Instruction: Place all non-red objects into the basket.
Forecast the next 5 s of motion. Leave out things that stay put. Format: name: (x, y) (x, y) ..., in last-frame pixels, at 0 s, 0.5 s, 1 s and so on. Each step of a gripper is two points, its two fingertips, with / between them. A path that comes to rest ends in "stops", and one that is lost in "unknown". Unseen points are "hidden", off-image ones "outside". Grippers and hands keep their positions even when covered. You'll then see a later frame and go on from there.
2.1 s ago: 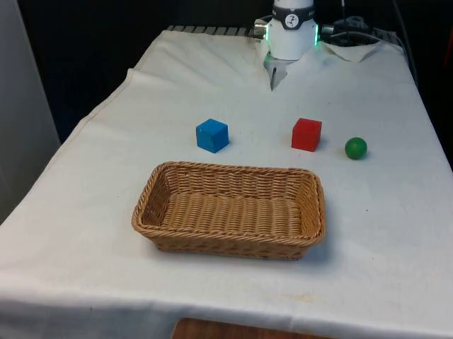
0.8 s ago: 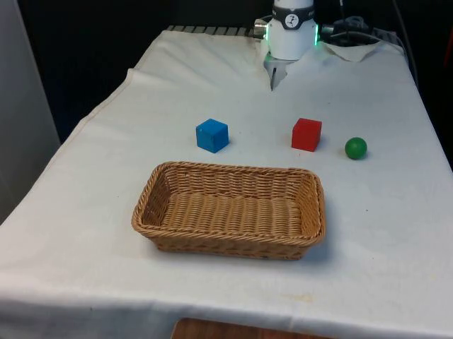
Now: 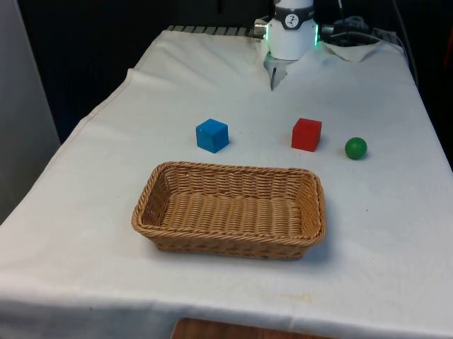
black two-finger gripper: (220, 13)/(271, 18) (220, 31)/(269, 37) (214, 52)/(259, 58) (204, 72)/(246, 79) (201, 86)/(240, 94) (203, 98)/(243, 106) (204, 109)/(243, 117) (205, 121)/(242, 130) (201, 128)/(238, 138) (190, 132)/(226, 142) (190, 133)/(220, 143)

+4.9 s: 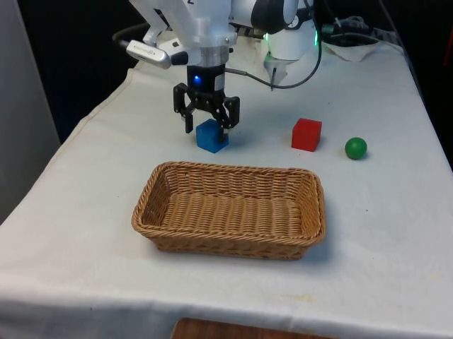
blue cube: (212, 136) (210, 135) (204, 118) (204, 110) (204, 102) (206, 99) (213, 122) (213, 153) (214, 179) (216, 200) (216, 204)
black two-finger gripper: (189, 132)/(221, 143) (193, 136)/(217, 143) (188, 119)/(211, 126) (186, 112)/(212, 118) (185, 104)/(212, 111) (185, 101)/(215, 107) (192, 124)/(223, 132) (191, 156)/(223, 165) (192, 180)/(225, 188) (194, 195)/(229, 204) (188, 195)/(236, 206)

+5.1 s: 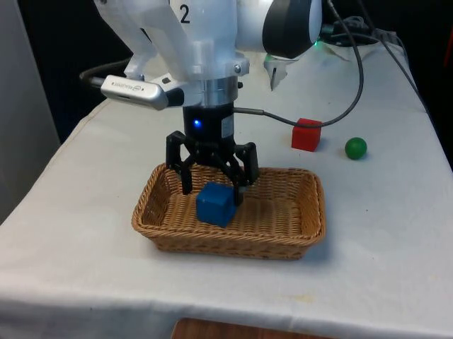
black two-finger gripper: (187, 194)/(238, 206) (183, 172)/(235, 183) (185, 142)/(241, 151) (196, 117)/(252, 123) (205, 99)/(261, 104) (211, 88)/(265, 94) (221, 81)/(274, 87) (233, 79)/(286, 84) (242, 74)/(295, 79) (254, 69)/(306, 72) (268, 64)/(319, 66)

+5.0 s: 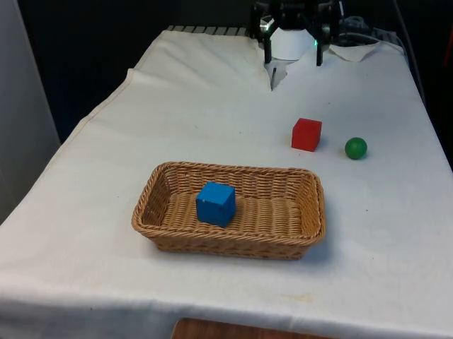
black two-finger gripper: (268, 64)/(319, 66) (282, 58)/(333, 61) (289, 62)/(338, 65) (294, 66)/(344, 69) (321, 64)/(372, 66) (333, 81)/(385, 83) (337, 99)/(389, 102) (338, 114)/(389, 117) (339, 127)/(388, 130) (338, 138)/(387, 141) (336, 144)/(384, 147)

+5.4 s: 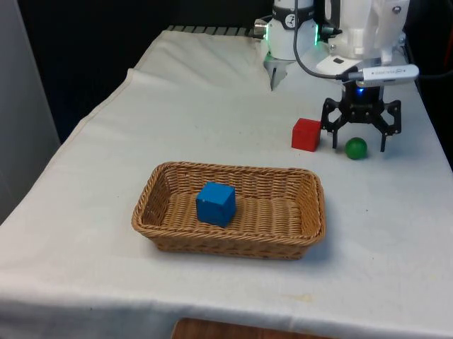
green ball: (356, 148) (358, 149) (360, 135) (361, 112) (362, 106) (362, 104) (354, 111) (339, 123) (324, 142) (304, 154) (285, 166)
black two-finger gripper: (335, 148)/(382, 151) (345, 154)/(371, 155) (346, 141)/(372, 143) (347, 118)/(375, 120) (347, 112)/(376, 113) (347, 111)/(376, 111) (338, 118)/(368, 119) (323, 130)/(353, 132) (308, 148)/(339, 151) (289, 160)/(319, 164) (269, 172)/(298, 177)

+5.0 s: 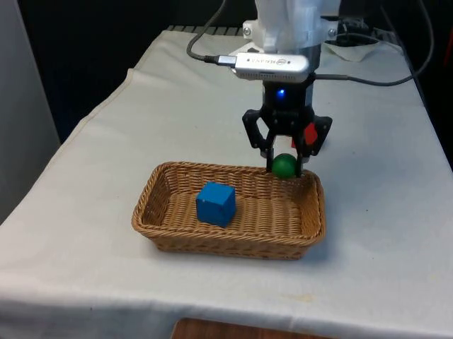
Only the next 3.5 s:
green ball: (285, 166) (266, 176) (260, 187) (259, 192) (255, 197) (233, 192) stops
black two-finger gripper: (269, 172)/(298, 177) (251, 182)/(280, 186) (245, 192)/(274, 197) (241, 194)/(275, 200) (233, 185)/(287, 193) (234, 166)/(289, 173) (235, 135)/(292, 142) (240, 104)/(297, 108)

